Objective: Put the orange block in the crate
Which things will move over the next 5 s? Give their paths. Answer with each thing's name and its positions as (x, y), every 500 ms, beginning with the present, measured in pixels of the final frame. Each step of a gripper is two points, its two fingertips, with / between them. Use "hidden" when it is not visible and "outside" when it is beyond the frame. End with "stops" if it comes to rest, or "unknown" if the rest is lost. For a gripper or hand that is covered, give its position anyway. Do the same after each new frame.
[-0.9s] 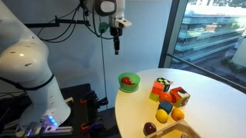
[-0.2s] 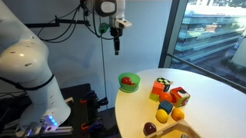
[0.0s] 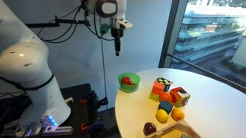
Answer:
gripper: (117, 56)/(116, 50) (124, 60)/(123, 54) (133, 64)/(131, 59) (140, 71)/(139, 66) (144, 78)/(145, 72) (147, 85)/(149, 79) (150, 87)/(152, 81) (150, 87)/(152, 81) (152, 87)/(154, 80) (154, 89)/(156, 82) (155, 91)/(157, 84)

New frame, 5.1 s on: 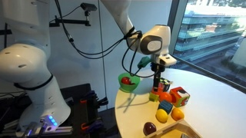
orange block: (158, 89) (160, 88) (166, 92) (172, 106) (178, 125) (160, 136) stops
gripper: (156, 91)/(157, 84) (159, 90)/(160, 86) (164, 91)/(166, 87) (171, 105)/(174, 100) (176, 127)/(179, 121) outside/(181, 129) (173, 128)/(178, 116) (164, 108)/(167, 98) (154, 94)/(155, 85) (148, 80)/(146, 71) (147, 64)/(143, 57)

